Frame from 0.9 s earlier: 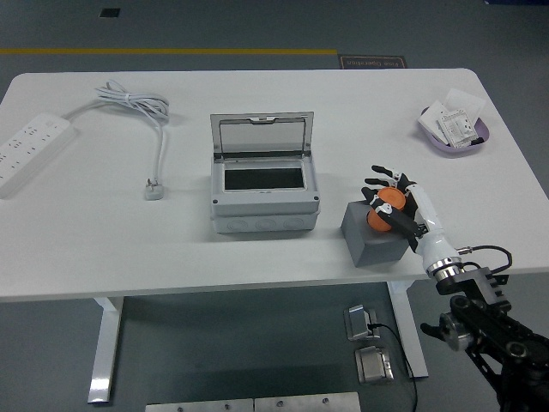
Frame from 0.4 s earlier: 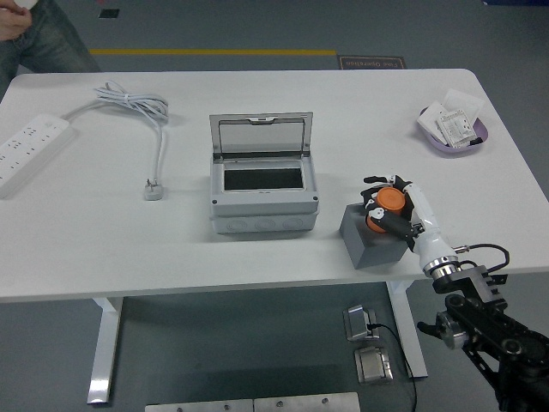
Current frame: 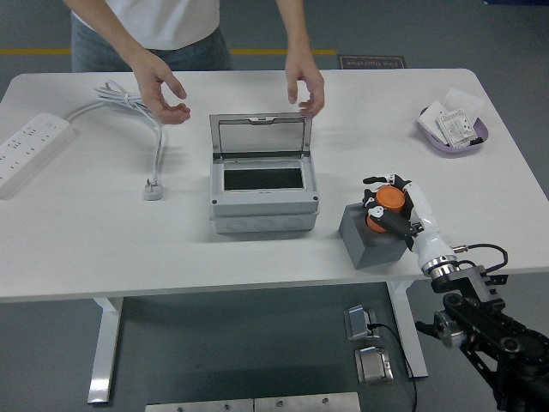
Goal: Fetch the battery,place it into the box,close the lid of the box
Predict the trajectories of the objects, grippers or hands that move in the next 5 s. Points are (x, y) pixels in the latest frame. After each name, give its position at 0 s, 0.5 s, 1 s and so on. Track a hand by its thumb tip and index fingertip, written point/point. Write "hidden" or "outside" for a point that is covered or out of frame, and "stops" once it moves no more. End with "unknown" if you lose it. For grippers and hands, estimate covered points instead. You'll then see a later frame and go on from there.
orange cylindrical battery: (385, 209) (383, 209) (363, 185) (305, 168) (275, 163) (273, 161) (268, 165) (263, 178) stops
black and white robot hand: (366, 199)/(364, 181) (364, 197)/(360, 183) (338, 178)/(333, 164) (277, 167)/(272, 155) (245, 167)/(241, 156) (243, 164)/(238, 154) (236, 162)/(233, 141) (230, 166)/(233, 136) (220, 149)/(224, 122) (221, 112)/(226, 90) (239, 102)/(247, 83)
human hand on the left: (184, 96)/(189, 116) (214, 145)/(208, 173) (225, 148)/(210, 176) stops
human hand on the right: (292, 102)/(308, 117) (293, 146)/(314, 170) stops

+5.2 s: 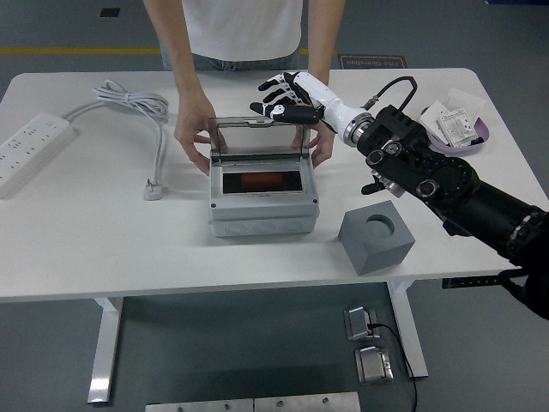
transparent hinged box lid: (261, 138) (260, 143) (261, 158) (262, 176) stops
black and white robot hand: (250, 106)/(259, 88) (245, 131)/(250, 109) (251, 149)/(254, 126) (260, 163)/(261, 140) (313, 175)/(317, 156) (456, 133)/(442, 100) (493, 122)/(460, 116) (506, 116)/(461, 116) (514, 109)/(473, 111) (521, 105)/(483, 106) (547, 112)/(539, 106)
human hand on the left: (226, 151)/(210, 173) (226, 151)/(210, 173) (215, 132)/(199, 160) (198, 100)/(181, 136) outside outside outside outside outside outside outside
human hand on the right: (293, 148)/(313, 166) (293, 148)/(313, 166) (294, 145)/(317, 162) (294, 140)/(324, 157) outside outside outside outside outside outside outside

